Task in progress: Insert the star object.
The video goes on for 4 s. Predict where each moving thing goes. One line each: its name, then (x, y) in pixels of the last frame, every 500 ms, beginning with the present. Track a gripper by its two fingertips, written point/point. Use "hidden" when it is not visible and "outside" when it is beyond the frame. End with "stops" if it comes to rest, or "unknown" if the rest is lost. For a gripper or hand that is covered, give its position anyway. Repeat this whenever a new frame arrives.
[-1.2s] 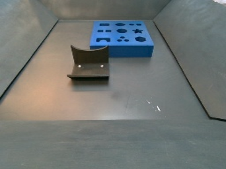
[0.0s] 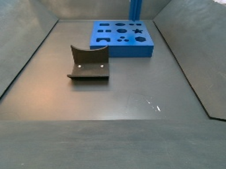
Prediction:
blue star-shaped peg: (136, 6) (136, 11) (137, 16) (138, 18) (139, 18) (140, 18) (138, 19) (137, 23) (137, 25)
robot gripper: outside outside (133, 10)/(144, 10) (133, 10)/(144, 10) (134, 10)/(145, 10) (135, 10)/(146, 11) (134, 11)/(144, 13) (134, 15)/(144, 17) (135, 17)/(144, 19)

